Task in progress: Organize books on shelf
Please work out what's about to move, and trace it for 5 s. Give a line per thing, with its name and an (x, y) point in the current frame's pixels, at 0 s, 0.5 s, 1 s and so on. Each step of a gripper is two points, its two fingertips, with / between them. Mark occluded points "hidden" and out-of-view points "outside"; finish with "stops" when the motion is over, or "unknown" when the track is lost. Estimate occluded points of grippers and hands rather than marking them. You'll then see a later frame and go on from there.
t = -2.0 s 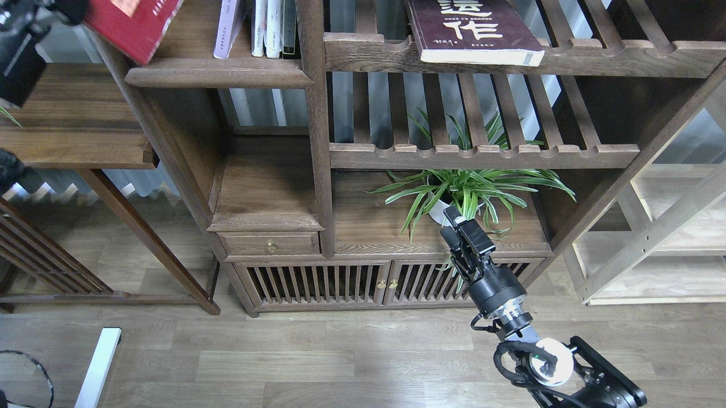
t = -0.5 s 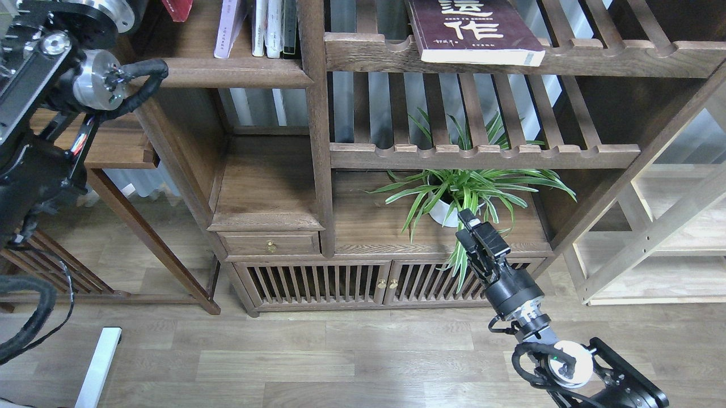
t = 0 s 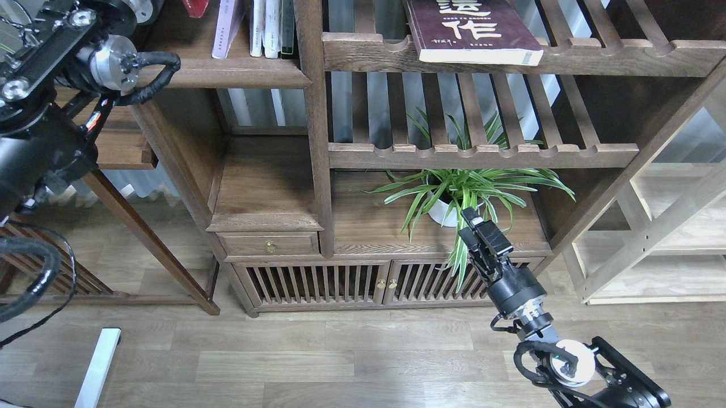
red book: (196, 6) (197, 11) (199, 20) (194, 20) (189, 20) (191, 20) (193, 19) (200, 22) stops
robot's right gripper: (480, 214)/(447, 230) (480, 211)/(446, 227) (480, 211)/(447, 226) (482, 210)/(449, 225) (489, 206)/(454, 221) (496, 208)/(462, 223) (509, 215)/(475, 230) (532, 212)/(497, 226) (549, 191)/(512, 202) (548, 184)/(510, 195) (542, 170)/(505, 180)

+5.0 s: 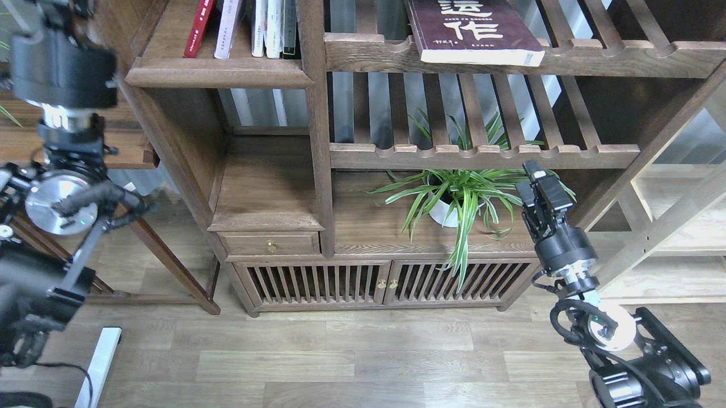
maroon book with white Chinese characters: (472, 25) (472, 25) (472, 25) (472, 25) (472, 25) (472, 25) (472, 25) (475, 26) (492, 24) (528, 25) (522, 60)
robot's left gripper: outside (192, 5)/(267, 44) (288, 90)/(348, 142) (278, 119)/(326, 170) (280, 142)/(319, 191) (284, 135)/(325, 184) (287, 134)/(329, 184) (283, 130)/(325, 180) (280, 130)/(322, 179) (250, 106)/(297, 153) (248, 69)/(299, 114)
robot's right gripper: (542, 168)/(505, 178) (537, 127)/(497, 139) (502, 96)/(461, 105) (464, 70)/(424, 80) (469, 53)/(428, 63) (477, 44)/(441, 51) (477, 42)/(442, 50) (472, 45)/(456, 48) (485, 37)/(483, 37) (514, 24)/(513, 24) (516, 98)/(516, 98)

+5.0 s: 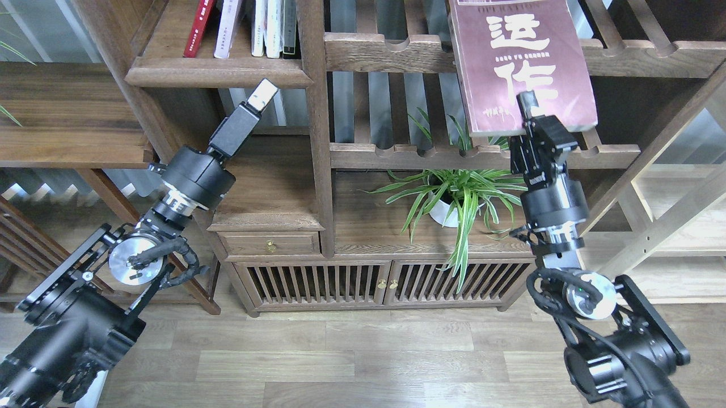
maroon book with white Chinese characters: (522, 61) (525, 77) (491, 91) (518, 49) (454, 64) (419, 86) (402, 94) (395, 93) (397, 86) (398, 83) (405, 84)
robot's left gripper: (249, 70)/(299, 115) (275, 83)/(322, 120) (306, 100)/(348, 139) (310, 98)/(352, 138) (306, 79)/(350, 119) (315, 62)/(361, 102) (348, 70)/(387, 117) (372, 82)/(397, 123) (388, 94)/(389, 98) stops
robot's right gripper: (516, 100)/(516, 100) (520, 120)/(520, 120) (474, 138)/(474, 138) (502, 79)/(502, 79) (423, 101)/(423, 101) (412, 128)/(412, 128) (385, 142)/(385, 142) (381, 140)/(381, 140) (377, 138)/(377, 138) (387, 132)/(372, 139) (434, 125)/(400, 138)

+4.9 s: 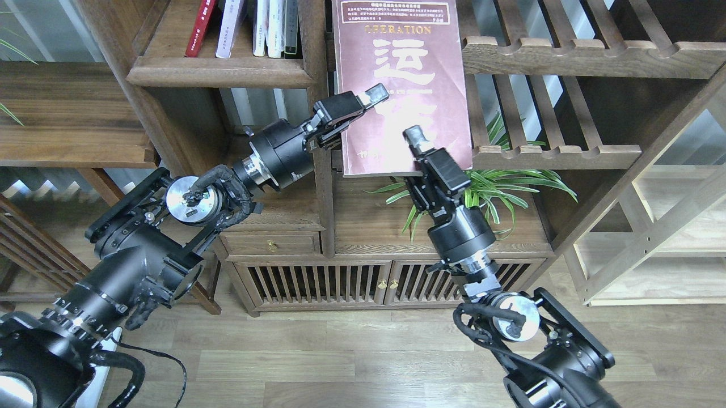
maroon book with white Chinese characters: (402, 85) (420, 77) (437, 67) (383, 43) (291, 25) (184, 22) (125, 22) (119, 19) (105, 14) (91, 3) hidden
robot's left gripper: (392, 97)/(393, 98) (409, 93)/(409, 94) (441, 60)/(441, 60) (362, 18)/(362, 18) outside outside outside outside outside outside outside
robot's right gripper: (419, 128)/(388, 141) (588, 125)/(549, 124) (638, 138)/(597, 137) (626, 142)/(585, 144) (602, 151)/(562, 155) (591, 157)/(552, 161) (579, 161)/(541, 167) (575, 164)/(537, 170) (577, 163)/(538, 169) stops

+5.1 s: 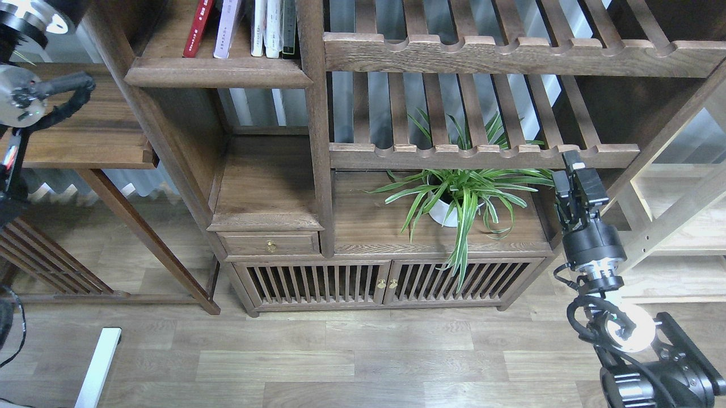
maroon book with white Chinese characters: hidden hidden hidden hidden hidden hidden (174, 6) (175, 12) (175, 17) (176, 21) (176, 25)
robot's right gripper: (581, 162)/(542, 168) (582, 163)/(544, 169) (584, 163)/(545, 169) (584, 163)/(546, 168) (589, 162)/(550, 167) (591, 162)/(552, 167) (598, 160)/(559, 165) (603, 161)/(563, 165) (604, 161)/(564, 165) (605, 161)/(565, 165) (611, 159)/(571, 163)

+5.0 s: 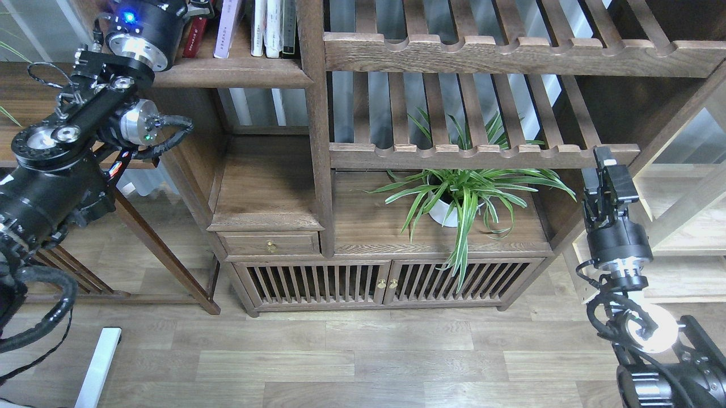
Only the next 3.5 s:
robot's left gripper: outside outside outside outside outside outside (401, 7)/(438, 74) (411, 45)/(440, 109)
robot's right gripper: (611, 159)/(571, 163) (611, 159)/(571, 163) (613, 158)/(572, 163) (610, 166)/(567, 171) (605, 174)/(561, 179) (598, 147)/(552, 154) (564, 97)/(517, 110) (528, 71)/(482, 89)

